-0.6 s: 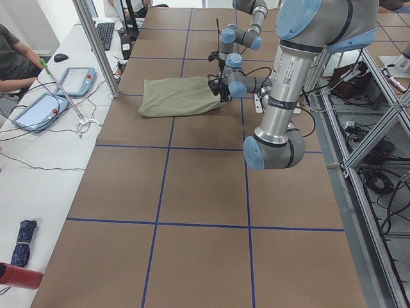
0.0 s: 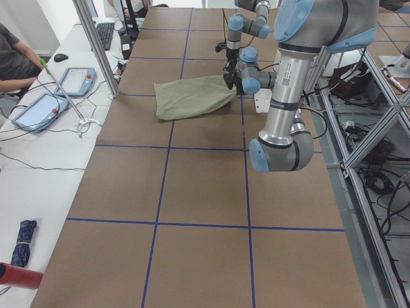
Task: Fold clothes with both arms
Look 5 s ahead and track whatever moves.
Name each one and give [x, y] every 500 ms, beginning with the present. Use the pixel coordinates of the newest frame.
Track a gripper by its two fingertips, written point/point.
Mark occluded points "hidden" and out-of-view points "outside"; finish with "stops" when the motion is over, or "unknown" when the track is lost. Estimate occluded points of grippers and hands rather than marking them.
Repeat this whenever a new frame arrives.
robot's left gripper: [238, 94]/[238, 94] [246, 92]/[246, 91] [222, 94]/[222, 93] [199, 95]/[199, 94] [186, 99]/[185, 98] [165, 109]/[160, 102] [156, 118]/[151, 106] [155, 124]/[152, 111] [155, 123]/[152, 110] [156, 120]/[153, 107] [158, 118]/[155, 105]
robot's right gripper: [230, 77]/[230, 77] [235, 73]/[235, 73] [216, 72]/[216, 72] [190, 76]/[191, 76] [178, 82]/[178, 82] [167, 83]/[173, 81] [167, 83]/[176, 79] [184, 96]/[188, 89] [184, 100]/[185, 91] [179, 97]/[180, 88] [168, 90]/[170, 80]

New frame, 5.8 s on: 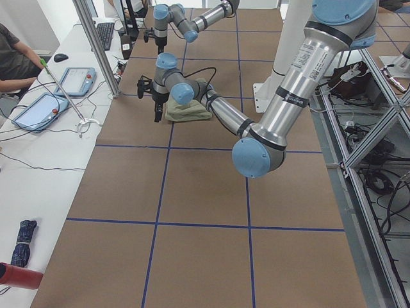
robot's left gripper: [156, 123]/[157, 109] [138, 148]/[147, 133] [145, 180]/[157, 163] [152, 202]/[162, 183] [162, 216]/[171, 196] [169, 223]/[178, 202] [169, 224]/[178, 203] stops
robot's right gripper: [161, 62]/[162, 54] [172, 30]/[170, 23] [188, 14]/[186, 9] [195, 12]/[194, 7] [197, 4]/outside [202, 4]/[204, 1] stops

